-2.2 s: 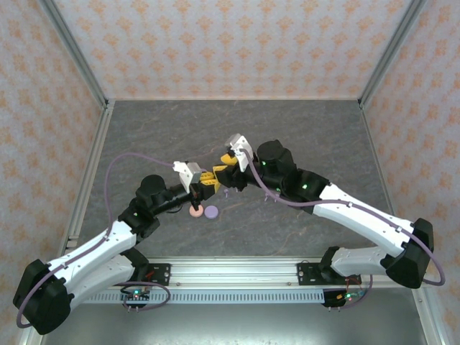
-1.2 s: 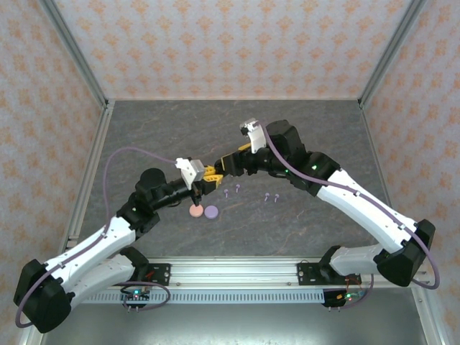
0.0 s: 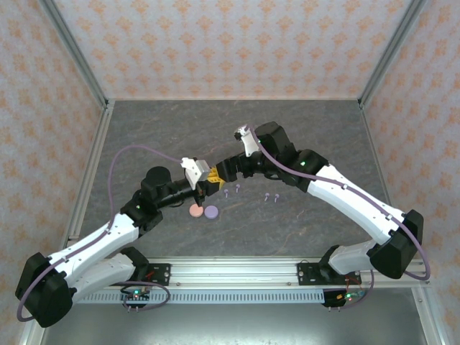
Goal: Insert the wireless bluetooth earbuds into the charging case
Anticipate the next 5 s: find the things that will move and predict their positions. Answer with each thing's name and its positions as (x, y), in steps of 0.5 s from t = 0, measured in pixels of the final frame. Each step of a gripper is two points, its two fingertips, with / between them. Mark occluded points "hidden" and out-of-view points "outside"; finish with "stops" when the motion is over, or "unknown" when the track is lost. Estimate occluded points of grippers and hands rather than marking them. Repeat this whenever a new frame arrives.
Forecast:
black charging case: hidden hidden (226, 171) (226, 174) (226, 175) hidden hidden (232, 167) (231, 159) hidden (223, 157)
robot's left gripper: (223, 174)/(224, 177) (223, 174)/(224, 177) (224, 175)/(225, 177) (225, 177)/(226, 179) (225, 177)/(227, 179) (226, 175)/(227, 178) (227, 175)/(228, 177) (224, 158)/(226, 159) (227, 153)/(229, 153) (228, 155)/(230, 156) (217, 150)/(225, 151)
robot's right gripper: (219, 167)/(241, 156) (220, 166)/(242, 156) (228, 160)/(245, 154) (220, 166)/(228, 161) (221, 168)/(230, 163) (222, 170)/(229, 165) (229, 167)/(239, 161) (272, 155)/(290, 162) (277, 160)/(294, 168) (276, 161)/(295, 170) (278, 168)/(298, 177)

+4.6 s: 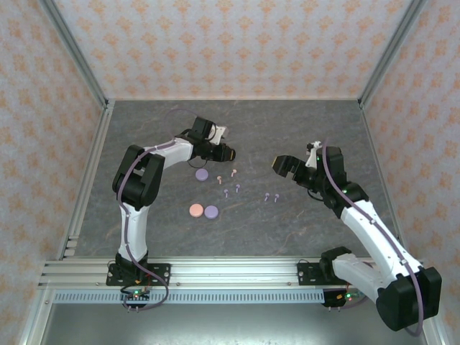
robot's left gripper: (227, 155)/(231, 156) (214, 145)/(223, 146) (194, 151)/(207, 153) (164, 165)/(182, 161) (152, 176)/(171, 169) (151, 181)/(171, 173) (151, 182)/(171, 174) (169, 181)/(184, 178) (195, 177)/(204, 180) (205, 177)/(211, 180) (213, 178)/(218, 180)
robot's right gripper: (276, 162)/(295, 171) (279, 169)/(299, 178) (249, 190)/(272, 187) (224, 211)/(236, 189) (215, 217)/(217, 194) (211, 220)/(211, 202) (212, 218)/(212, 207) (216, 200)/(217, 188) (219, 183)/(220, 170) (217, 183)/(218, 169) (215, 183)/(216, 169)

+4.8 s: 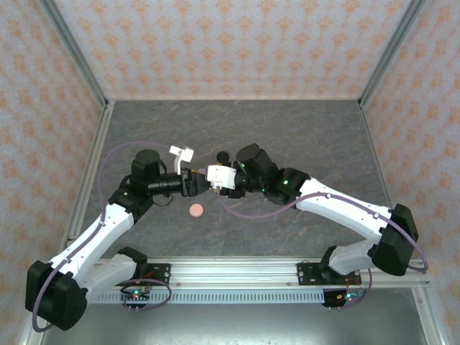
robot's right gripper: (215, 184)/(217, 170) (214, 183)/(216, 169) (216, 187)/(220, 166) (232, 180)/(249, 156) (224, 173)/(239, 159) (213, 165)/(227, 153) (210, 157)/(225, 147) (249, 148)/(268, 147) (271, 187)/(284, 188) (273, 194)/(283, 195) (274, 196)/(281, 197)

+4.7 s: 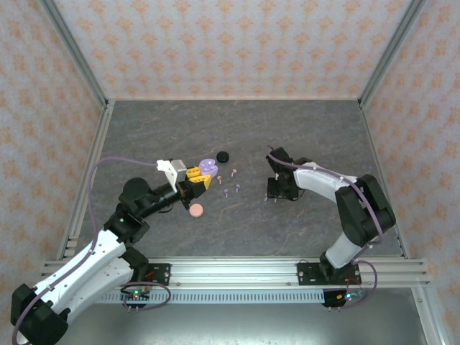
purple charging case: (208, 167) (213, 169) (217, 170) (221, 172) (222, 172) (222, 172) hidden hidden (221, 171) stops
purple earbud: (276, 197) hidden hidden hidden hidden hidden hidden hidden (225, 172) stops
robot's left gripper: (208, 172)/(210, 175) (208, 172)/(210, 175) (210, 171)/(212, 174) (220, 176)/(222, 179) stops
robot's right gripper: (273, 195)/(282, 195) (276, 196)/(281, 197) (273, 184)/(277, 184) (252, 160)/(256, 160) (228, 161)/(232, 160) (225, 164)/(228, 164) (224, 168)/(227, 167) (218, 170)/(228, 166) (241, 155)/(261, 152) (266, 176)/(285, 178) (265, 194)/(276, 195)

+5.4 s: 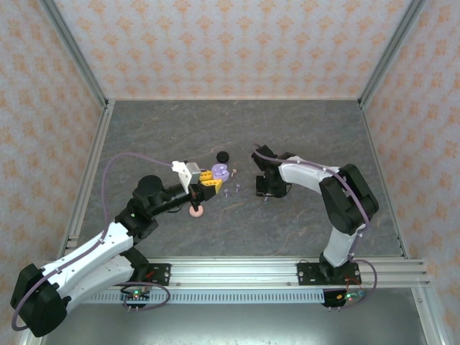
purple charging case: (220, 172) (220, 172) (219, 172) (223, 174) (226, 175) (229, 177) (229, 178) (229, 178) hidden (226, 172) (224, 164)
purple earbud: (267, 196) (266, 197) (264, 195) hidden hidden hidden hidden hidden hidden (224, 175) (221, 167)
robot's left gripper: (219, 177)/(221, 180) (219, 177)/(221, 180) (219, 177)/(221, 180) (220, 177)/(222, 180) (226, 182)/(228, 185) (228, 181)/(229, 184) (228, 181)/(230, 184) (228, 181)/(230, 184) (227, 181)/(229, 184) (225, 176)/(227, 180) (223, 168)/(225, 172)
robot's right gripper: (262, 194)/(271, 195) (266, 194)/(270, 194) (264, 193)/(268, 193) (261, 173)/(264, 172) (243, 163)/(246, 160) (230, 169)/(232, 165) (227, 171)/(229, 167) (226, 174)/(228, 169) (221, 172)/(227, 163) (229, 159)/(239, 152) (231, 160)/(244, 151)

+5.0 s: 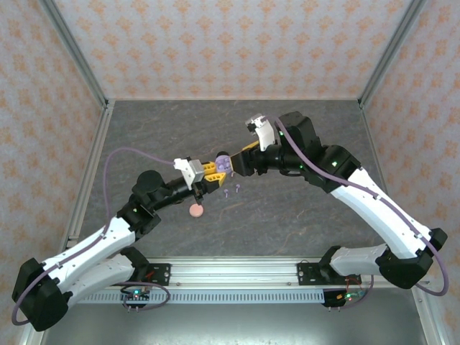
purple charging case: (224, 164) (224, 163) (225, 162) (226, 162) (229, 163) (232, 164) (243, 151) hidden hidden hidden (242, 155)
robot's left gripper: (223, 168)/(225, 172) (223, 167)/(225, 172) (225, 168)/(227, 172) (226, 167)/(227, 172) (227, 168)/(229, 172) (227, 166)/(229, 169) (240, 154)/(243, 155) (244, 158)/(247, 158) (246, 156)/(249, 156) (241, 155)/(249, 156) (229, 140)/(239, 142)
robot's right gripper: (231, 160)/(244, 151) (222, 165)/(239, 154) (216, 169)/(227, 157) (217, 169)/(227, 157) (224, 167)/(236, 152) (263, 153)/(284, 149) (272, 160)/(290, 166) (276, 159)/(294, 165) (276, 159)/(295, 166) (275, 162)/(294, 168) (272, 170)/(294, 173)

